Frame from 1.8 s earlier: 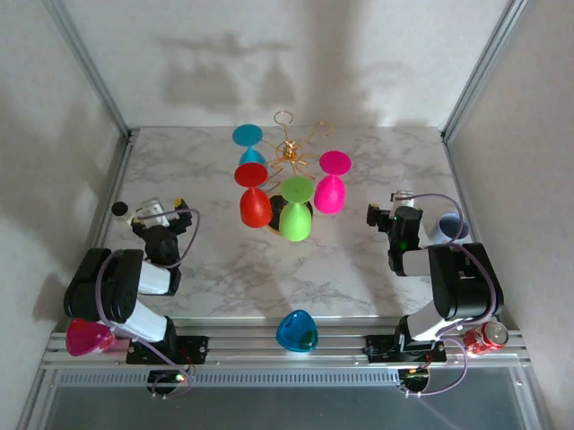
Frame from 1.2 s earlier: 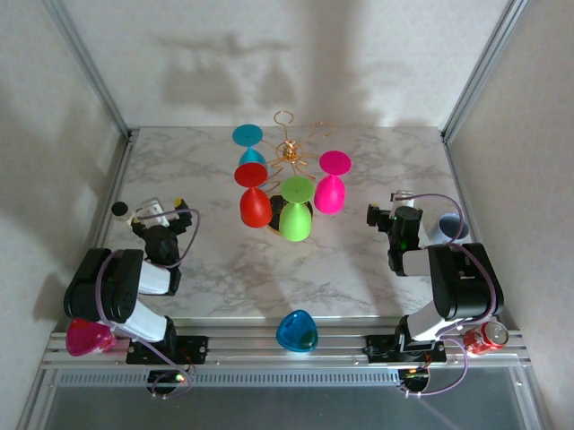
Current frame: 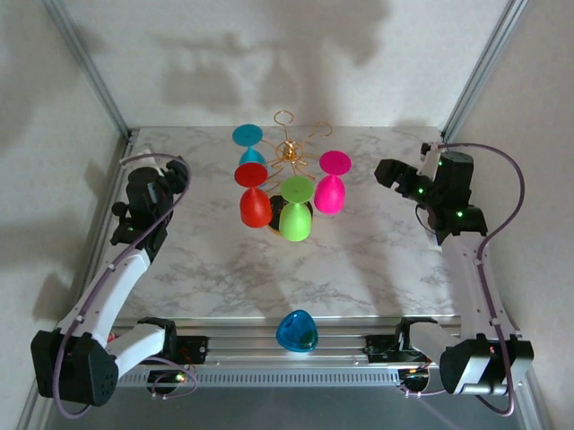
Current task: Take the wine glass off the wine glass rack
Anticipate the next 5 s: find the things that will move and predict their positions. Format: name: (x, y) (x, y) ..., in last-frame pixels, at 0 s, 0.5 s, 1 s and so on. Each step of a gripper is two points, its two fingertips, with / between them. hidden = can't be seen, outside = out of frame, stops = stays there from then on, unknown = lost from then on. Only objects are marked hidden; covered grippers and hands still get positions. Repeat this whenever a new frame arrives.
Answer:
pink wine glass: (332, 184) (332, 184) (332, 184) (332, 184) (332, 184) (332, 176) (332, 174) (331, 173) (328, 172) (326, 172) (322, 175)
robot's left gripper: (159, 166)/(177, 159) (168, 164)/(187, 159) (182, 171)/(199, 168) (185, 172)/(202, 168) (186, 172)/(202, 168) (186, 172)/(203, 169) (186, 172)/(203, 168) (185, 166)/(201, 163) stops
robot's right gripper: (380, 167)/(402, 176) (361, 169)/(373, 178) (348, 168)/(355, 176) (347, 165)/(352, 171) (346, 164)/(349, 168) (346, 164)/(346, 166) (345, 163)/(346, 163) (345, 158)/(345, 158) (340, 156)/(340, 157) (336, 156)/(336, 156) (330, 157)/(330, 157)

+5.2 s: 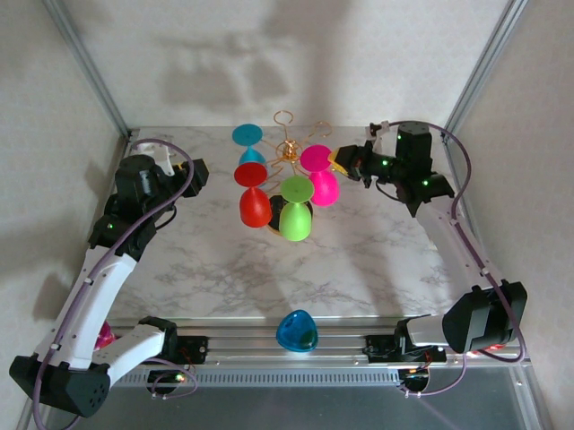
pink wine glass: (320, 176) (325, 183) (332, 206) (337, 230) (338, 247) (338, 250) (337, 245) (342, 234) (351, 227) stops
robot's left gripper: (186, 164)/(202, 161) (191, 166)/(207, 164) (198, 179)/(214, 178) (213, 203)/(228, 202) (251, 233)/(264, 235) (269, 243)/(283, 246) (276, 248)/(292, 249) (288, 252)/(303, 251) (299, 255)/(313, 252) (303, 253)/(316, 250) (307, 253)/(319, 250)
robot's right gripper: (329, 159)/(329, 159) (335, 167)/(335, 167) (342, 193)/(343, 193) (347, 220)/(347, 220) (343, 243)/(343, 243) (337, 255)/(337, 255) (324, 267)/(324, 267) stops

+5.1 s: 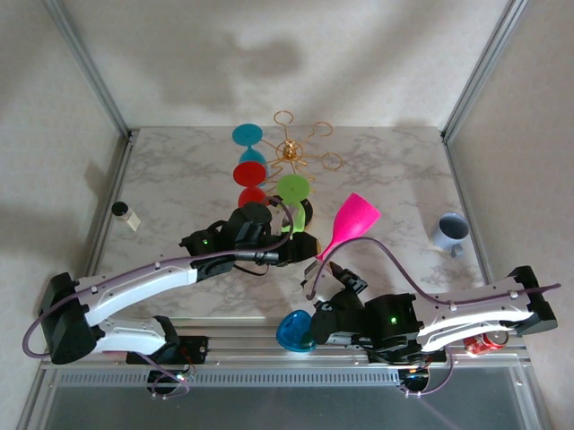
pink wine glass: (349, 226) (351, 227) (359, 236) (350, 238) (341, 241) (334, 244) (333, 245) (333, 245) (335, 243) (341, 239) (347, 238)
robot's left gripper: (309, 253)/(320, 250) (314, 254)/(321, 252) (322, 250)/(322, 250) (317, 256)/(317, 256) (313, 259)/(314, 259) (308, 261)/(308, 261) (308, 260)/(309, 260) (309, 261)/(309, 260) (309, 259)/(309, 259) (297, 256)/(300, 255) (272, 250)/(279, 249)
robot's right gripper: (322, 264)/(323, 264) (321, 264)/(321, 264) (321, 264)/(321, 264) (311, 268)/(318, 261) (311, 260)/(322, 251) (324, 245)/(348, 233) (322, 244)/(344, 235) (322, 245)/(326, 243) (322, 245)/(323, 245) (329, 239)/(330, 239) (340, 233)/(341, 233)

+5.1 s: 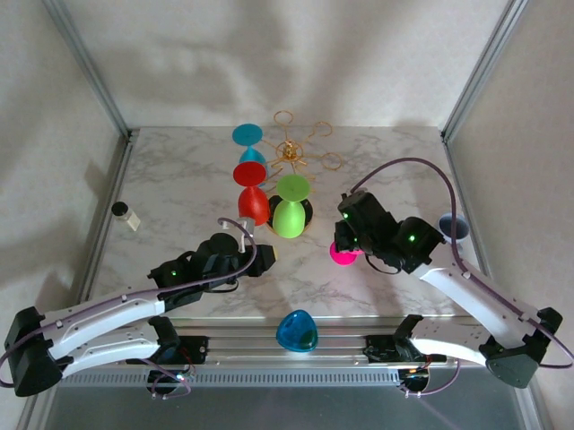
pink wine glass: (348, 237) (346, 230) (343, 227) stops
robot's left gripper: (268, 250)/(275, 250) (263, 247)/(270, 247) (260, 244)/(267, 244) (259, 243)/(266, 243) (259, 243)/(267, 242) (259, 242)/(267, 242) (259, 242)/(267, 241) (260, 241)/(267, 240) (260, 239)/(267, 238) (259, 233)/(266, 233) (255, 222)/(264, 221)
robot's right gripper: (341, 230)/(342, 230) (338, 220)/(339, 220) (335, 218)/(335, 218) (333, 217)/(333, 217) (330, 218)/(331, 218) (328, 216)/(331, 216) (325, 214)/(335, 214) (327, 208)/(342, 207) (333, 210)/(349, 211) (334, 217)/(349, 218) (314, 210)/(329, 211)

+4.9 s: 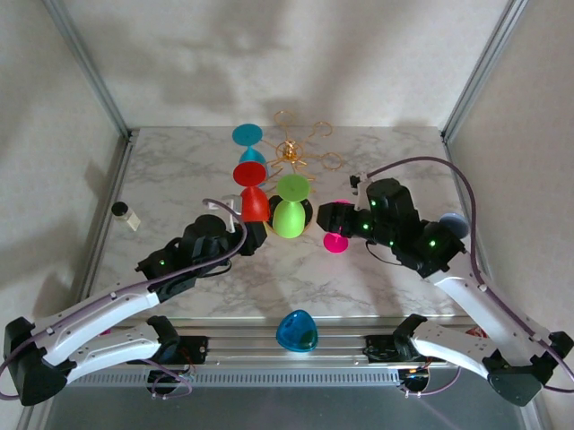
green wine glass: (291, 207) (291, 207) (291, 207) (291, 207) (291, 207) (291, 207) (292, 206) (295, 205) (302, 201) stops
robot's right gripper: (318, 213)/(333, 214) (299, 200)/(314, 202) (299, 188)/(310, 191) (300, 185)/(311, 190) (300, 186)/(308, 189) (303, 187)/(307, 189) (305, 187)/(307, 188) (307, 189)/(308, 189) (308, 188)/(309, 189) (309, 186)/(309, 186) (304, 185)/(304, 185)

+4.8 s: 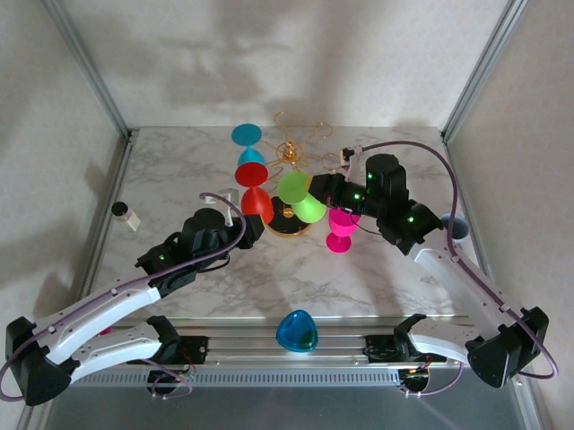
green wine glass: (302, 198) (300, 197) (297, 191) (298, 188) (298, 185) (296, 184) (293, 184) (291, 185) (289, 188) (286, 195) (283, 205)
robot's right gripper: (305, 185)/(306, 185) (303, 184)/(303, 184) (300, 178)/(300, 178) (301, 175)/(301, 175) (302, 171)/(302, 171) (300, 170)/(300, 170) (296, 169)/(297, 169) (294, 171)/(294, 171) (294, 174)/(294, 174) (291, 179)/(291, 179) (288, 197)/(288, 197)

